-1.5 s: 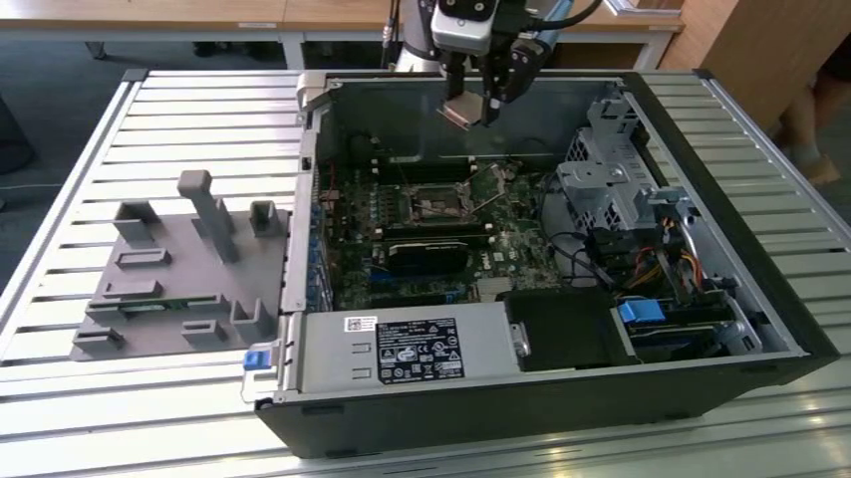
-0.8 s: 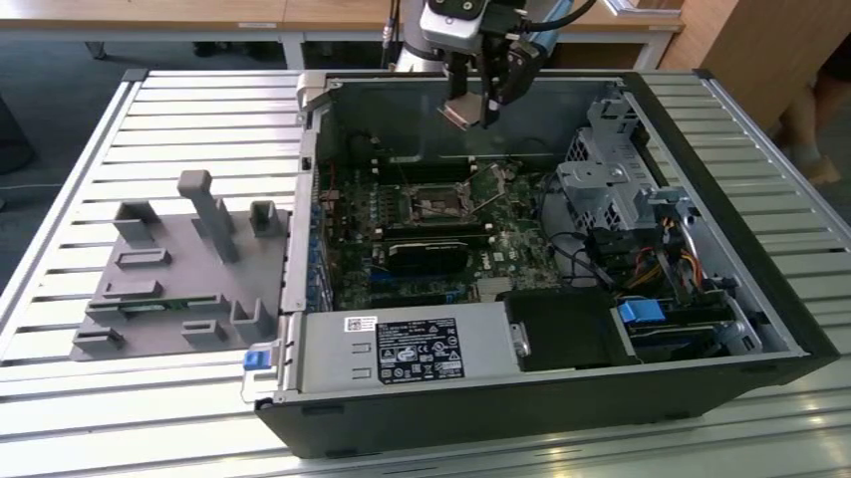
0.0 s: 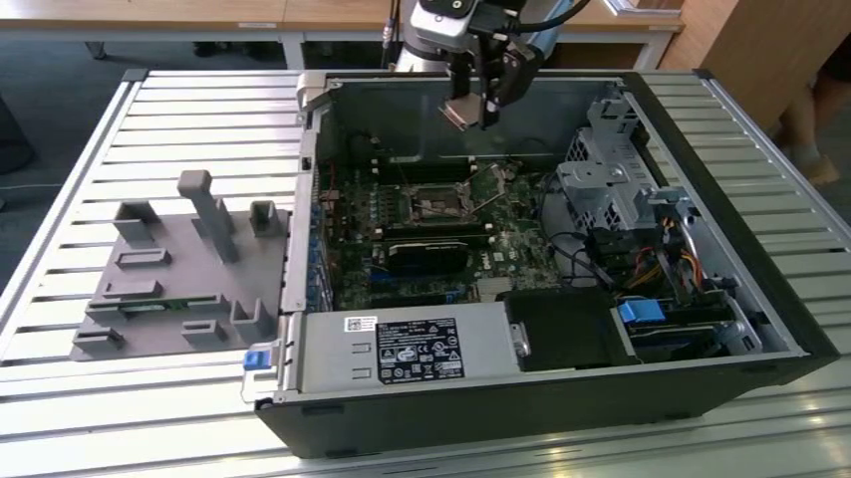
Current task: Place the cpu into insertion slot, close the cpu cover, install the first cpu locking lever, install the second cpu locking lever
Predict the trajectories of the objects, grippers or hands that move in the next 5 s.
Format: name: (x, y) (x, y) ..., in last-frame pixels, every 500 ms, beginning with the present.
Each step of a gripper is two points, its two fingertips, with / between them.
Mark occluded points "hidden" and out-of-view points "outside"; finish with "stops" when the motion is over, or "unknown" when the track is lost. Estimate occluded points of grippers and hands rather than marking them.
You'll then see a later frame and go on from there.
gripper: (483, 139)/(459, 116) (483, 141)/(461, 116) (482, 142)/(463, 117) (481, 144)/(463, 118) (481, 145)/(464, 119) (481, 147)/(464, 121) (480, 149)/(464, 123) (479, 151)/(464, 125) stops

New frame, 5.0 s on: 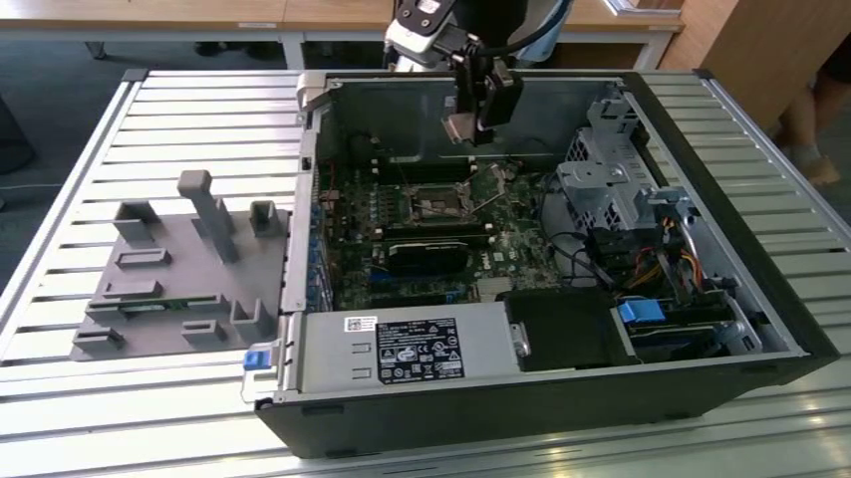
silver square CPU: (464, 127) (463, 133) (463, 138) (462, 143) (461, 149) (460, 152) (460, 156) (458, 159) (456, 162) stops
gripper: (478, 157)/(464, 130) (477, 162)/(464, 136) (476, 167)/(464, 141) (474, 172)/(463, 146) (472, 177)/(461, 150) (471, 180)/(461, 153) (470, 183)/(460, 156) (470, 185)/(460, 159) (467, 189)/(457, 163) stops

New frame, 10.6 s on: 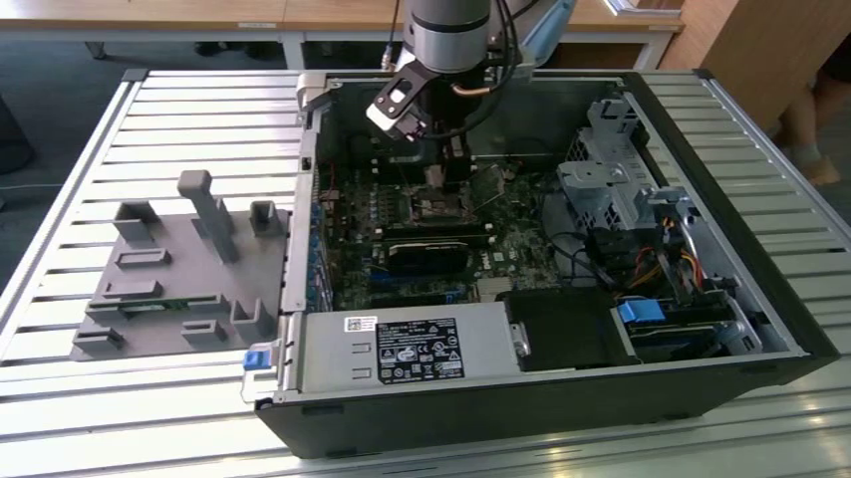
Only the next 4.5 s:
silver square CPU: (443, 175) (442, 178) (441, 181) (440, 183) (439, 187) (439, 191) stops
gripper: (449, 200)/(444, 176) (447, 201)/(442, 178) (446, 204)/(441, 180) (446, 207)/(441, 184) (446, 211)/(441, 188) (445, 214)/(440, 190) stops

